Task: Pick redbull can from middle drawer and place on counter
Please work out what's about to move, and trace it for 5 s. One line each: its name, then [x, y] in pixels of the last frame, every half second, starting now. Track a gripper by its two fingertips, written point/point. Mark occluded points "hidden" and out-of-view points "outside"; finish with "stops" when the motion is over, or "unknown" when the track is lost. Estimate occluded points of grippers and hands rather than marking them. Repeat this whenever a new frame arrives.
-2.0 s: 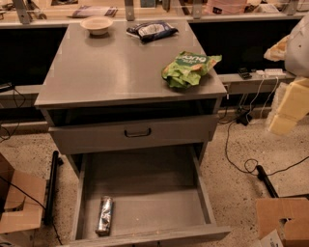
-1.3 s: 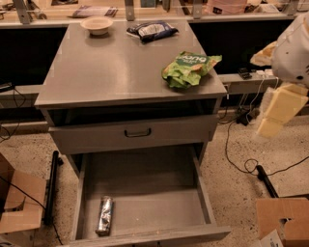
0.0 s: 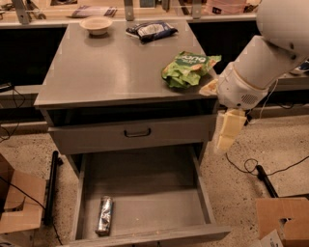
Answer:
robot gripper with yellow fingers: [199, 93]/[218, 152] [178, 109]/[201, 167] [150, 131]/[182, 185] [131, 145]/[162, 194] [123, 152]/[154, 197] [119, 155]/[149, 199] [105, 163]/[136, 202] [96, 170]/[125, 208] [93, 175]/[120, 212] [90, 181]/[117, 218] [92, 187]/[118, 223]

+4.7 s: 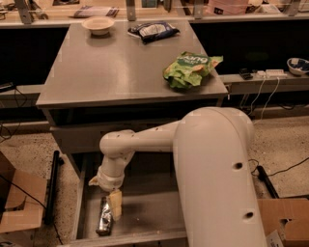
silver Red Bull can: [105, 216] [105, 216] [105, 216] [103, 217] [99, 220] [97, 223] [97, 225] [99, 222] [105, 217] [116, 203] [136, 174]
robot gripper with yellow fingers: [89, 184]/[116, 220] [93, 188]/[119, 224] [98, 193]/[122, 228] [96, 197]/[116, 230] [95, 205]/[108, 228] [99, 209]/[107, 226] [102, 211]/[109, 227] [107, 208]/[113, 225] [115, 202]/[119, 222] [126, 188]/[130, 211] [146, 159]/[150, 182]

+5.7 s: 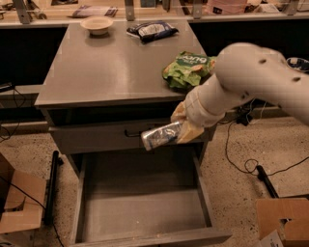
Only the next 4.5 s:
silver Red Bull can: [163, 135] [165, 129] [161, 119] [153, 108] [145, 96] [134, 83] [125, 72] [125, 68] [128, 67] [128, 64]
robot gripper with yellow fingers: [171, 121]/[177, 143] [174, 115]/[180, 137] [170, 105]/[176, 127] [162, 92]/[169, 114] [154, 80]/[162, 101] [142, 66]/[151, 88] [133, 55]/[141, 76] [133, 53]/[141, 73] [136, 53]/[144, 73] [133, 46]/[146, 75]

